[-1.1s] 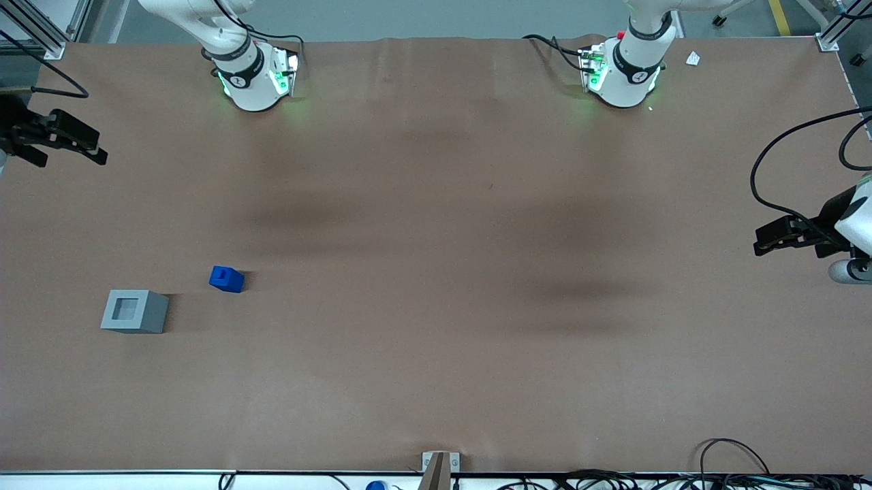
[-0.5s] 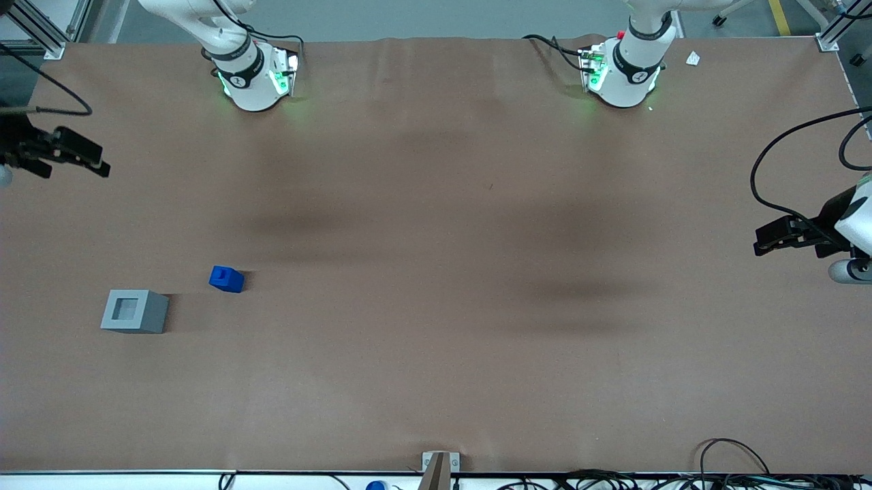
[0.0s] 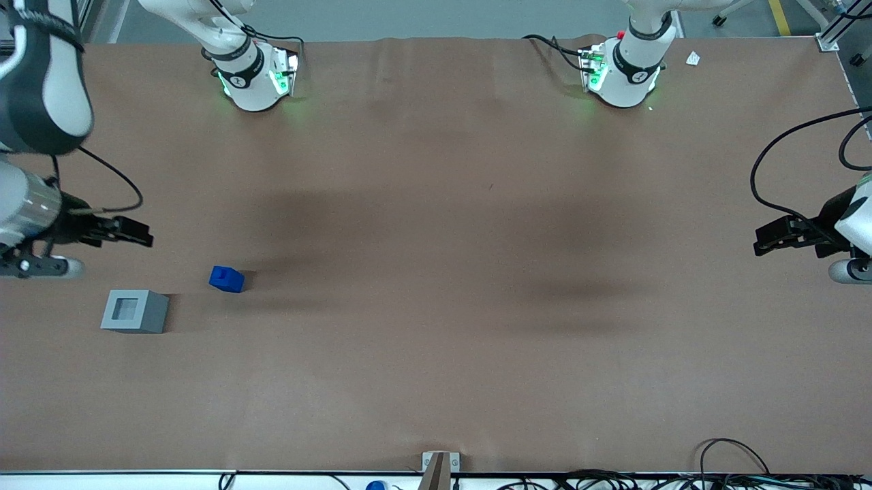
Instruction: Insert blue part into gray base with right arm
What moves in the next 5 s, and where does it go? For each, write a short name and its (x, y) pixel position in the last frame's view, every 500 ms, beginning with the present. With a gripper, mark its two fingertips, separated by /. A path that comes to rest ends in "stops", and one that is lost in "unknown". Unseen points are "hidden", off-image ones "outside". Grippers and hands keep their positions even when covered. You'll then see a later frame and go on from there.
blue part: (226, 279) (226, 279) (226, 279) (220, 280) (214, 281) (209, 282) (166, 286) (127, 291) (114, 304) stops
gripper: (106, 244)/(152, 243) (159, 271)/(196, 271) (195, 282)/(228, 283) (206, 278)/(237, 279) (214, 275)/(234, 276) (199, 276)/(217, 278) (142, 277)/(161, 281) (112, 289)/(131, 292) (99, 300)/(119, 303) stops

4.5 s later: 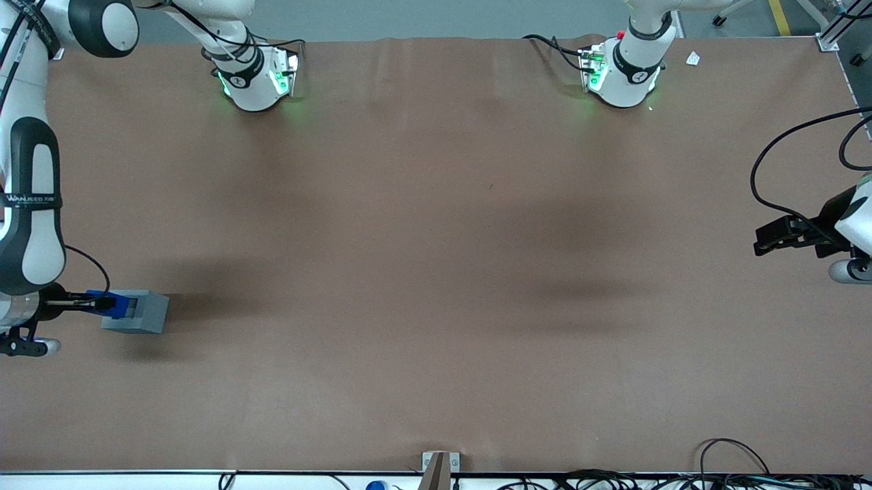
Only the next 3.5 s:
gripper: (95, 300)/(115, 302) (100, 302)/(121, 302) (102, 303)/(122, 303) (103, 305)/(123, 305) (93, 307)/(130, 306) (83, 305)/(123, 303) (47, 263)/(95, 259) (45, 215)/(94, 211)

